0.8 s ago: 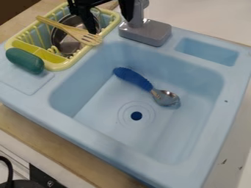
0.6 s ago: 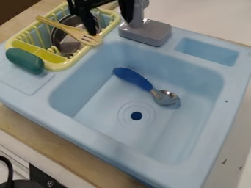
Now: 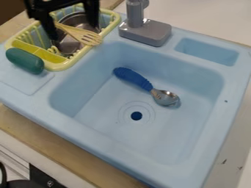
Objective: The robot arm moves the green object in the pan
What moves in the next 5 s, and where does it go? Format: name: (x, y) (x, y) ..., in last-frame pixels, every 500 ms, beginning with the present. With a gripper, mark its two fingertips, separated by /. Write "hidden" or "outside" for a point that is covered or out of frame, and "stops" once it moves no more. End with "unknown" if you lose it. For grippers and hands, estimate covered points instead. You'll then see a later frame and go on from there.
green toy cucumber: (25, 61) (25, 61) (25, 61) (31, 59) (41, 57) (51, 54) (76, 60) (104, 71) (130, 93) (156, 116) (164, 122)
black robot gripper: (55, 39)/(95, 26) (8, 46)/(46, 30) (10, 63)/(45, 44) (19, 68)/(49, 53) (31, 67)/(57, 56) (43, 66)/(65, 60) (66, 69)/(88, 69) (92, 76)/(114, 81) (118, 97)/(140, 104) (144, 118)/(166, 126) (150, 124)/(175, 133)

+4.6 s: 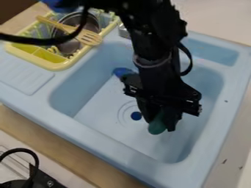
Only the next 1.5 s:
green toy cucumber: (162, 120) (164, 122) (167, 124) (170, 126)
black robot gripper: (149, 122)/(171, 130) (150, 125)/(176, 133) (150, 127)/(180, 136) (151, 129)/(185, 139)

